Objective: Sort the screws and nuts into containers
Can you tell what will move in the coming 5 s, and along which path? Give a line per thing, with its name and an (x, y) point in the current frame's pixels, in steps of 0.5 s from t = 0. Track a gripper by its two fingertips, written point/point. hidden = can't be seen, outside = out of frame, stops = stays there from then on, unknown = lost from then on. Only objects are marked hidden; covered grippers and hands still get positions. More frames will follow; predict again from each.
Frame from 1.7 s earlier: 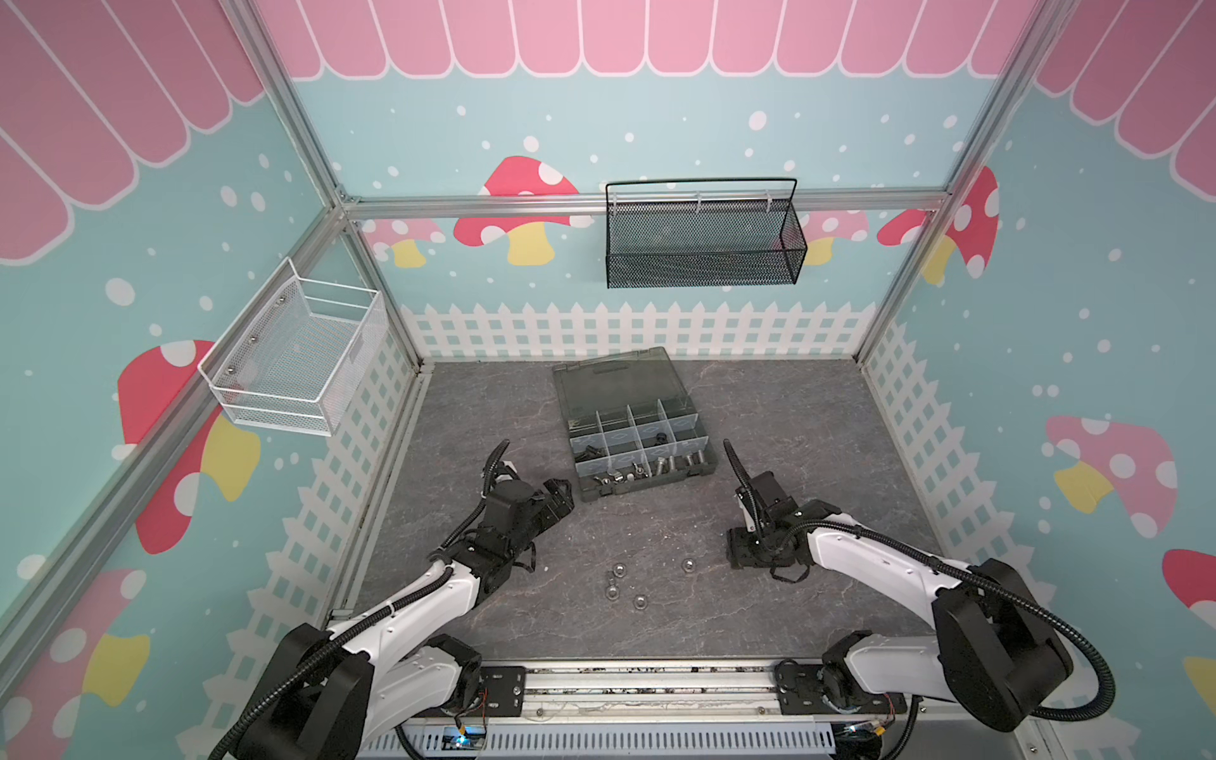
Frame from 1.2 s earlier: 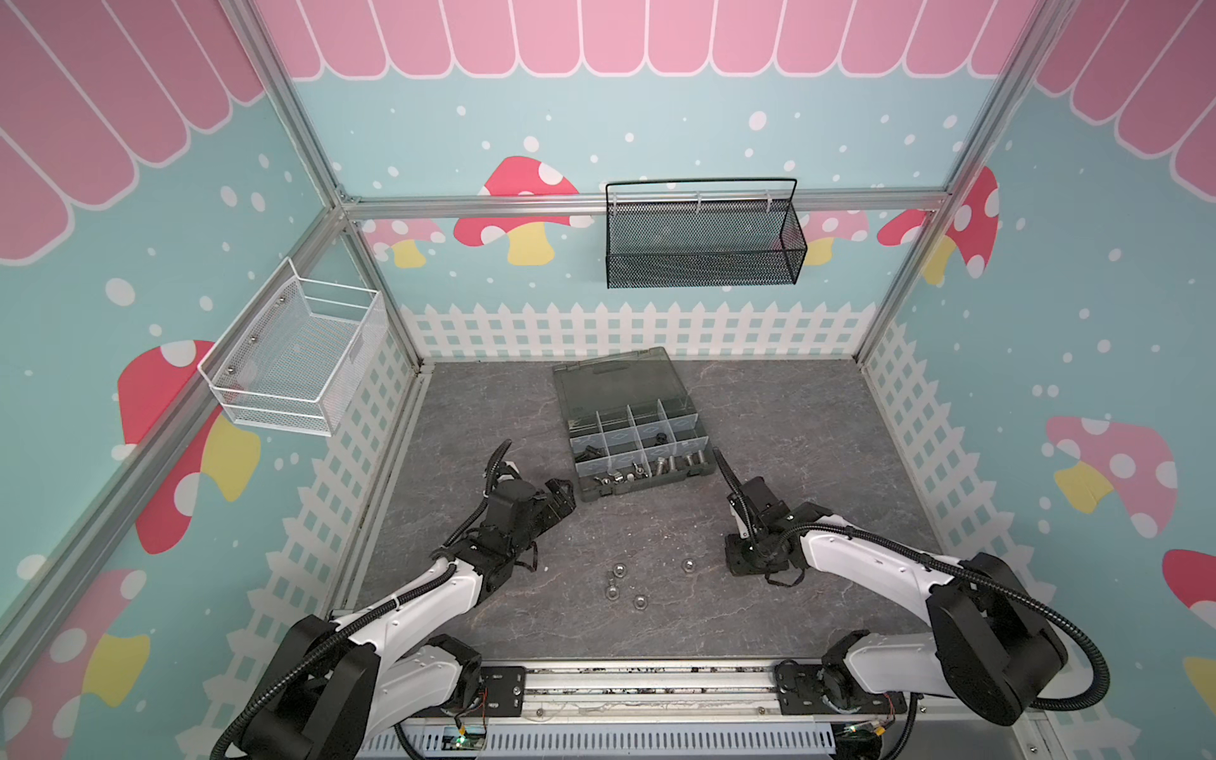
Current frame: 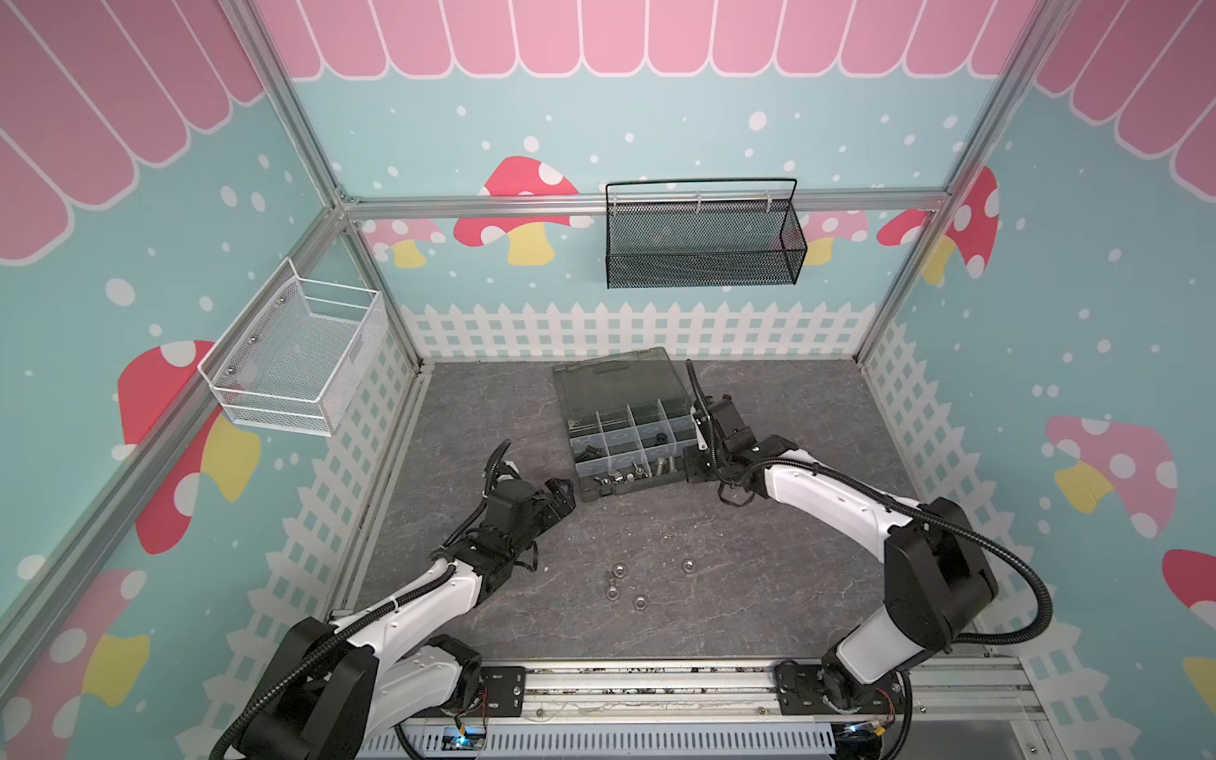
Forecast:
robot's left gripper: (536, 507)/(570, 484) (533, 506)/(567, 482) (527, 505)/(562, 481) (520, 511)/(558, 488) (539, 524)/(583, 511) (577, 549)/(615, 548) (596, 566)/(621, 567) (602, 573)/(616, 574) (603, 579)/(613, 579) (606, 577)/(610, 577) (612, 510)/(616, 509)
robot's right gripper: (692, 460)/(695, 460) (660, 431)/(663, 430) (650, 429)/(660, 426) (648, 427)/(673, 420) (682, 432)/(728, 424) (730, 449)/(779, 453) (765, 457)/(817, 468) (765, 466)/(817, 479) stops

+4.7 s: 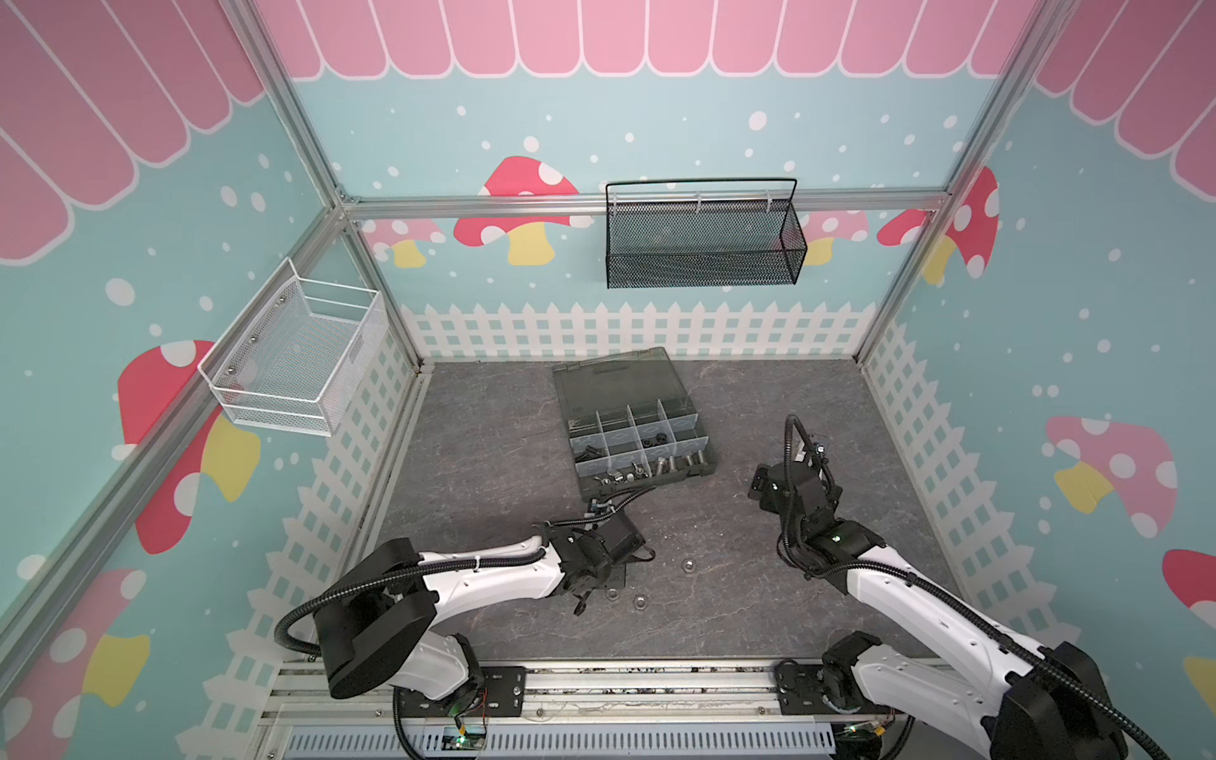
robot's left gripper: (605, 566)/(609, 566) (608, 473)/(612, 473) (618, 439)/(621, 439) (628, 439)/(631, 439) (626, 438)/(630, 437) (621, 437)/(634, 436) (599, 436)/(629, 432) (557, 453)/(601, 442) (516, 466)/(558, 446) stops
robot's right gripper: (764, 467)/(814, 481) (760, 468)/(810, 480) (759, 468)/(809, 480) (758, 462)/(808, 473) (762, 460)/(813, 472) (746, 467)/(797, 474) (730, 485)/(767, 485) (696, 537)/(724, 531) (680, 562)/(701, 556) stops

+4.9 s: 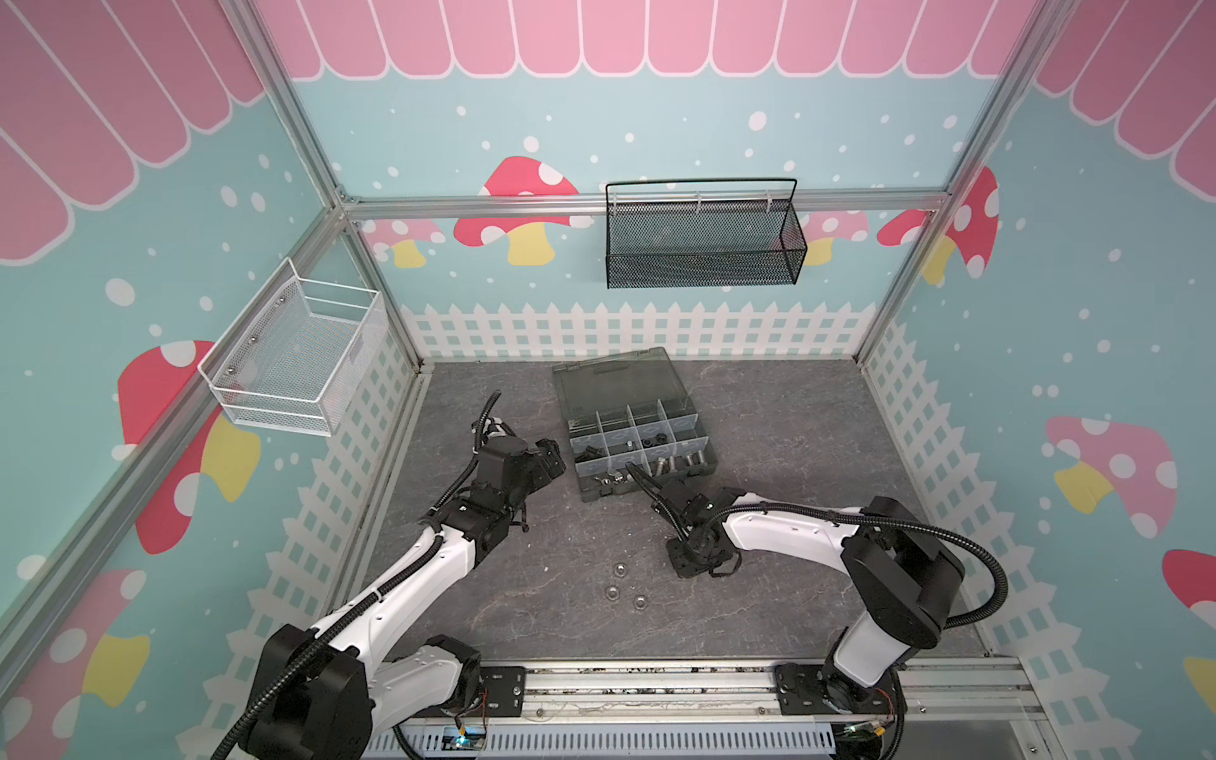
robot's left gripper: (514, 466)/(555, 445) (513, 469)/(553, 447) (513, 473)/(553, 451) (509, 476)/(549, 455) (508, 476)/(548, 454) (503, 477)/(542, 453) (499, 480)/(538, 456) (539, 505)/(580, 492) (586, 542)/(628, 542) (609, 565)/(638, 570) (610, 569)/(630, 574)
robot's right gripper: (684, 567)/(695, 563) (669, 537)/(679, 533) (630, 454)/(641, 450) (615, 436)/(624, 432) (619, 438)/(628, 435) (611, 444)/(627, 438) (614, 430)/(631, 423) (649, 445)/(671, 439) (691, 468)/(717, 465) (702, 469)/(728, 468) (702, 469)/(728, 468)

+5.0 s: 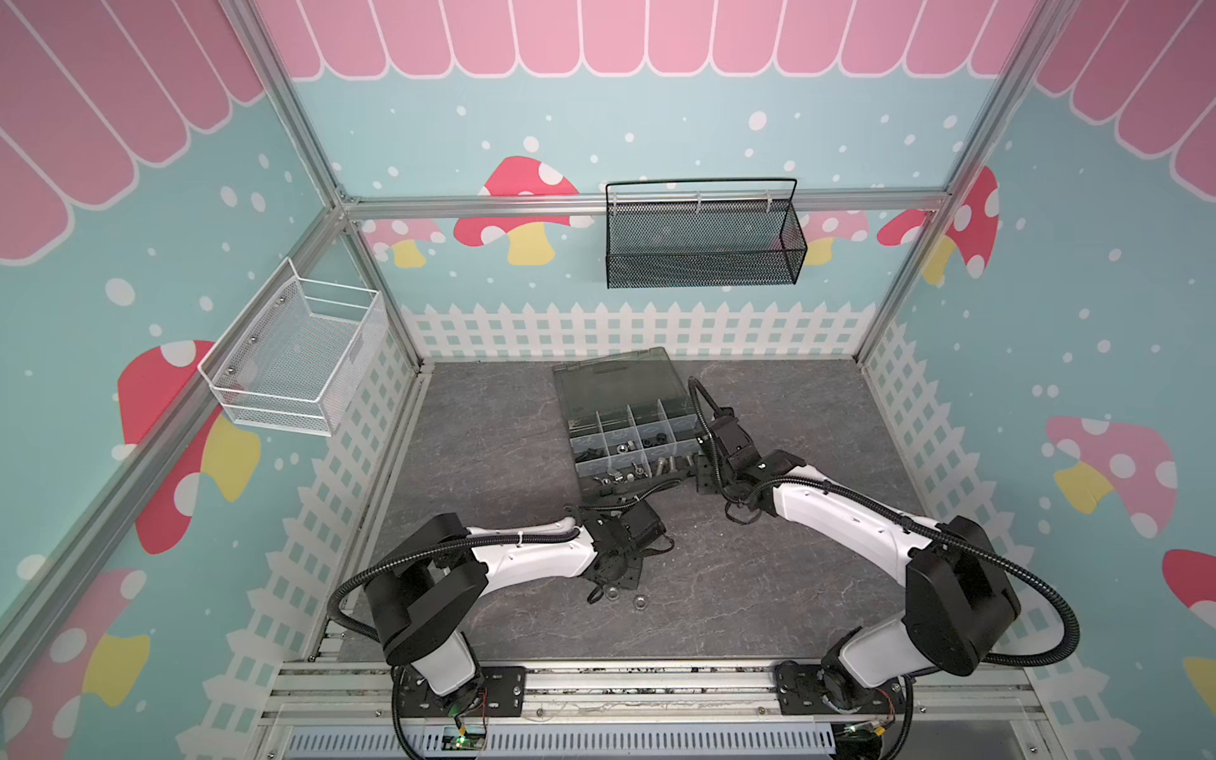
robot's left gripper: (610, 569)/(629, 574) (606, 569)/(625, 574) (613, 568)/(623, 571) (613, 545)/(622, 548) (605, 461)/(614, 462) (613, 434)/(622, 435) (614, 432)/(627, 432) (606, 436)/(625, 436) (566, 448)/(607, 445) (503, 472)/(550, 455) (451, 493)/(495, 463)
robot's right gripper: (702, 469)/(728, 468) (699, 471)/(725, 470) (698, 470)/(724, 469) (698, 470)/(724, 469) (699, 469)/(724, 469) (696, 471)/(722, 471) (693, 471)/(717, 471) (692, 486)/(715, 485) (661, 535)/(682, 528) (639, 589)/(657, 575) (630, 615)/(645, 598)

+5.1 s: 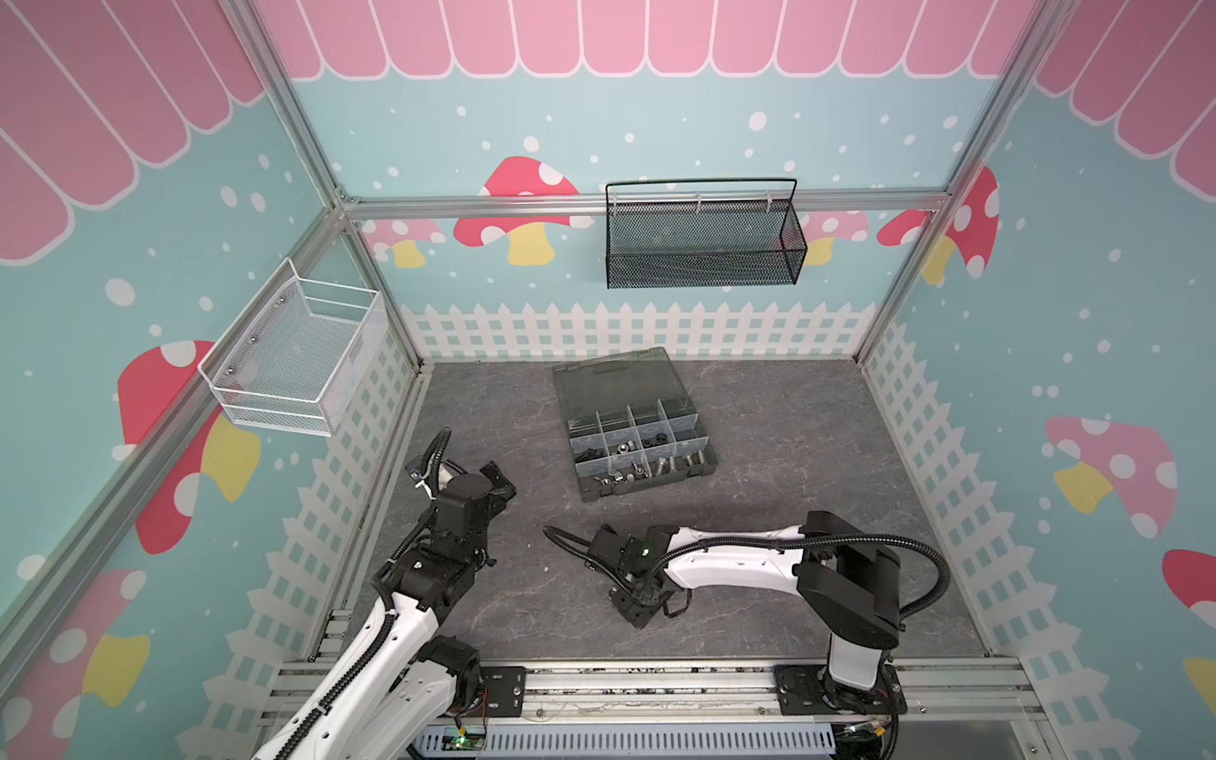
robot's left gripper: (449, 496)/(492, 464) (450, 497)/(492, 465) (451, 498)/(492, 465) (453, 498)/(493, 465) (454, 498)/(494, 465) (458, 497)/(498, 465) (461, 496)/(501, 464) (462, 496)/(502, 465) (463, 496)/(503, 464) (466, 496)/(506, 465) (476, 494)/(517, 466)
robot's right gripper: (632, 614)/(648, 597) (636, 608)/(646, 597) (638, 601)/(647, 592) (642, 586)/(651, 578) (656, 563)/(665, 557) (654, 492)/(665, 488) (628, 436)/(637, 432) (617, 435)/(626, 431) (618, 442)/(632, 436) (618, 438)/(632, 432) (639, 433)/(654, 427)

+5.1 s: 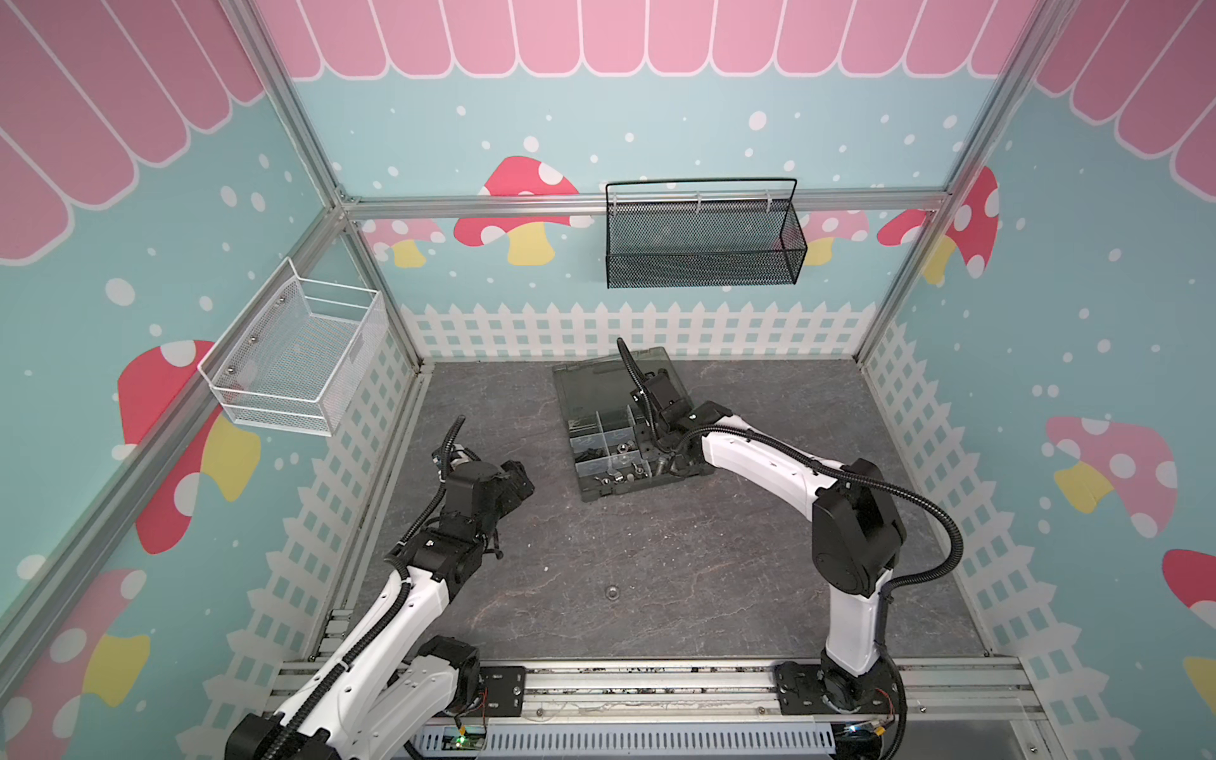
robot's left gripper: (479, 493)/(520, 466) (517, 503)/(561, 486) (561, 531)/(609, 526) (592, 550)/(642, 558) (604, 563)/(646, 574) (604, 578)/(630, 588) (599, 592)/(620, 600) (605, 593)/(620, 599) (609, 593)/(619, 597) (581, 551)/(591, 553) (590, 465)/(599, 465)
robot's right gripper: (647, 436)/(663, 431) (681, 454)/(709, 450) (719, 469)/(763, 471) (733, 478)/(782, 485) (735, 480)/(783, 487) (733, 481)/(782, 488) stops

